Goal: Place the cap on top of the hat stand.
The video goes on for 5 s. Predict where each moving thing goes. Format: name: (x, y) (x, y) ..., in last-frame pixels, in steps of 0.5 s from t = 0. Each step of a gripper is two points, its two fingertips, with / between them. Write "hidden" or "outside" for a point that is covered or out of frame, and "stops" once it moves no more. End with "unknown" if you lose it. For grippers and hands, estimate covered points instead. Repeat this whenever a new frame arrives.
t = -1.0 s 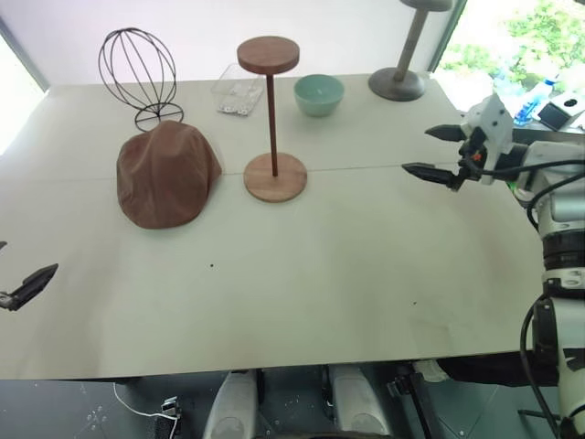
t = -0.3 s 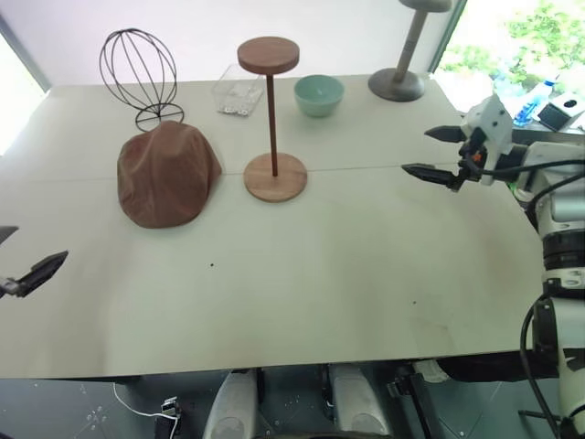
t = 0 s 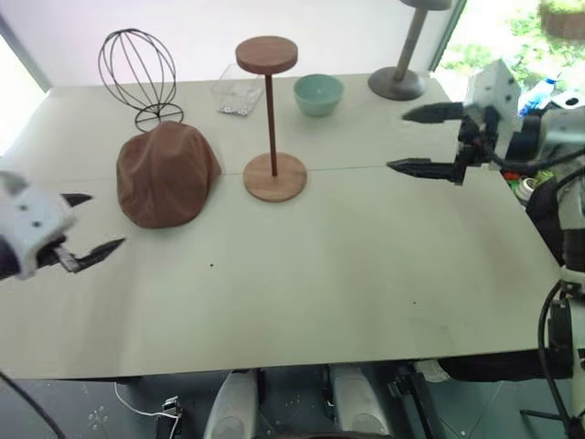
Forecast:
brown flat cap: (168, 175) (168, 175) (173, 173) (175, 171) (168, 138) (154, 79) hidden (271, 70) (269, 87) (265, 88) (259, 88)
left gripper: (93, 197)/(126, 239) (154, 204)/(165, 244) (163, 188)/(168, 219) (163, 191)/(167, 208) (146, 153)/(150, 160) (135, 56)/(139, 63) (204, 22)/(205, 30) (226, 58)/(230, 91) (202, 75)/(221, 133) (142, 140)/(165, 192) (122, 123)/(128, 156)
right gripper: (401, 117)/(386, 164) (363, 147)/(355, 202) (375, 132)/(357, 183) (370, 123)/(351, 173) (381, 105)/(360, 157) (412, 72)/(386, 127) (427, 50)/(398, 105) (423, 54)/(392, 105) (395, 72)/(367, 122) (356, 93)/(326, 142) (319, 127)/(287, 173)

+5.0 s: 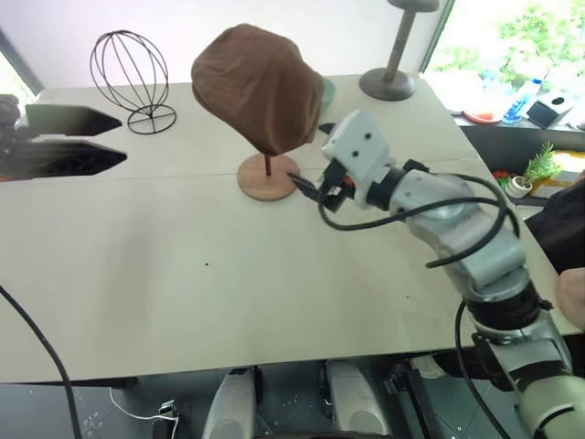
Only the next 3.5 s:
brown flat cap: (259, 88) (261, 86) (235, 75) (240, 62) (255, 44) (248, 65) (258, 83) (261, 85)
wooden hat stand: (272, 119) (272, 119) (253, 110) (254, 109) (264, 112) stops
left gripper: (122, 123)/(128, 156) (130, 124)/(135, 160) (128, 117)/(136, 154) (127, 110)/(137, 148) (129, 107)/(141, 144) (127, 105)/(140, 143) (124, 106)/(139, 145) (125, 113)/(140, 151)
right gripper: (319, 127)/(287, 173) (269, 114)/(239, 162) (268, 105)/(256, 129) (281, 80)/(277, 94) (292, 44)/(288, 60) (279, 66)/(273, 86) (299, 97)/(279, 139) (361, 86)/(327, 141)

